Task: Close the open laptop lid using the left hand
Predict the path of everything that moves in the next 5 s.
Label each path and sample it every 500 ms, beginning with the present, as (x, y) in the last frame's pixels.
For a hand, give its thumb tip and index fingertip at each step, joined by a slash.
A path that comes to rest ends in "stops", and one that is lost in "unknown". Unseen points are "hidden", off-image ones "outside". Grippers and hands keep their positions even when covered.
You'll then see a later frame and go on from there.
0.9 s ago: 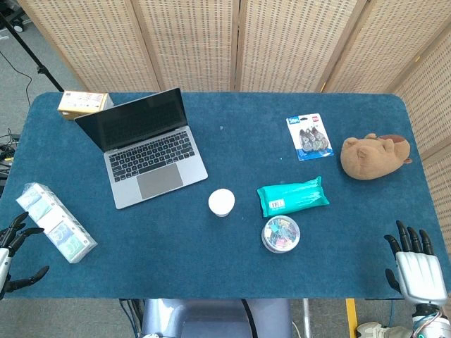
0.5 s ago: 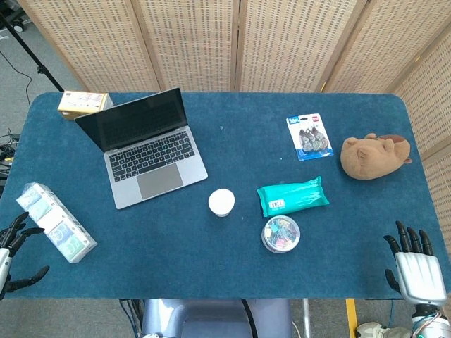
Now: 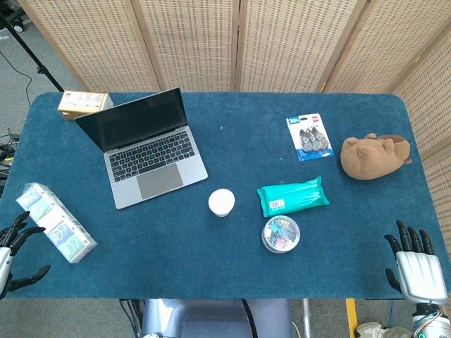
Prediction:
left robot hand: (50, 266)/(45, 229) (54, 260)/(49, 223) (69, 208)/(69, 170) (87, 170)/(89, 133) (124, 160)/(119, 121) (119, 150)/(122, 112) (111, 147)/(117, 111) (108, 147)/(113, 111) (102, 149)/(106, 113) (111, 153)/(115, 118) (120, 158)/(121, 123)
right robot hand: (388, 268)/(385, 236) (388, 268)/(387, 235) (388, 268)/(387, 235) (388, 268)/(387, 235) (395, 270)/(394, 237) (404, 276)/(405, 243) stops

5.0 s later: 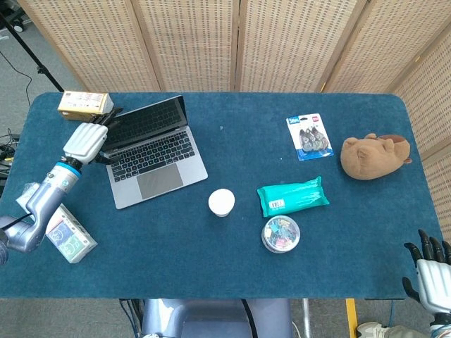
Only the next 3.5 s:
silver laptop: (147, 151) (154, 154) (160, 158) stops
left robot hand: (120, 158)/(121, 123) (133, 166)/(138, 130) (145, 176)/(153, 141) (153, 192)/(160, 158) (153, 207)/(161, 174) (148, 221)/(158, 190) (144, 219)/(155, 190) (140, 193)/(151, 161)

